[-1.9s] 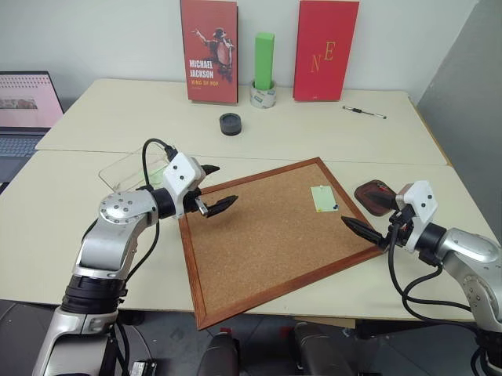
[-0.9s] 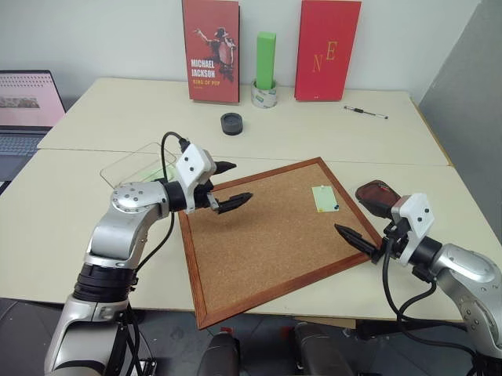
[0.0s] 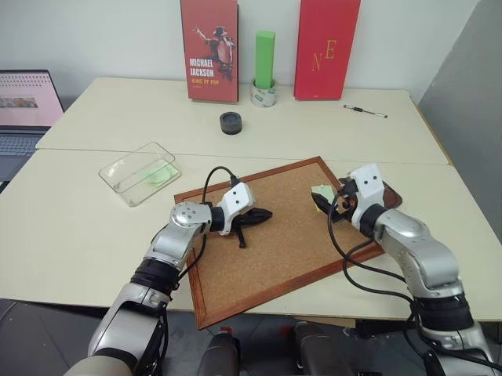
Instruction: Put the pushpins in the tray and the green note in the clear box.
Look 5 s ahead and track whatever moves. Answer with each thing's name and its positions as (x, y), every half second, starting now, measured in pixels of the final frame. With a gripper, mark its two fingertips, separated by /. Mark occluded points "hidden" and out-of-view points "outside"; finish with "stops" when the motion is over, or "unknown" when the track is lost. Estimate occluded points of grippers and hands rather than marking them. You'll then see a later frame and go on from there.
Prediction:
right gripper: (311, 193)/(339, 179) (311, 189)/(328, 183) (316, 188)/(322, 184) (317, 176)/(320, 173) (337, 165)/(340, 163) (366, 193)/(369, 191) (365, 201)/(376, 194) (342, 204)/(361, 196) (325, 208)/(347, 200) (330, 204)/(340, 201) (331, 204)/(334, 202)

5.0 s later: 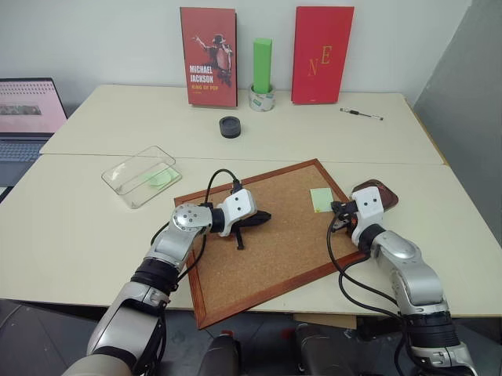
green sticky note: (322, 200) (321, 199) (319, 198) (319, 198) (319, 198) (319, 198) (319, 198) (317, 191) (311, 176) (303, 167) (299, 166)
left gripper: (271, 216)/(271, 214) (272, 216)/(271, 213) (273, 215)/(271, 213) (274, 215)/(272, 213) (274, 215)/(272, 213) (274, 215)/(272, 213) (274, 215)/(272, 213) (272, 214)/(270, 211) (270, 203)/(270, 194) (288, 183)/(284, 153) (296, 175)/(293, 157)
right gripper: (331, 204)/(334, 202) (348, 201)/(351, 199) (365, 199)/(368, 196) (353, 201)/(360, 197) (331, 205)/(344, 199) (309, 210)/(327, 201) (314, 207)/(321, 202) (312, 191)/(315, 188) (310, 174)/(312, 172) (306, 163)/(308, 160) (302, 160)/(305, 157)

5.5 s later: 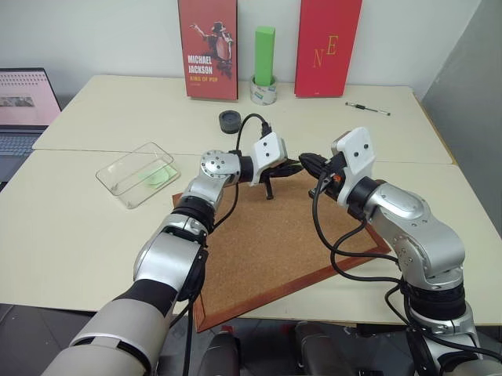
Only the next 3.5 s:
green sticky note: (295, 164) (296, 167) (291, 172) (293, 165) (289, 163) (215, 134) (131, 149) (142, 166)
left gripper: (304, 168)/(301, 161) (300, 171)/(299, 168) (293, 177)/(291, 175) (293, 170)/(292, 168) (290, 167)/(289, 164) (216, 141)/(214, 138) (132, 155)/(129, 151) (140, 164)/(134, 156)
right gripper: (299, 157)/(301, 154) (317, 148)/(320, 145) (369, 175)/(373, 172) (366, 196)/(369, 193) (362, 196)/(376, 187) (302, 180)/(326, 156) (255, 194)/(271, 166) (252, 195)/(267, 167)

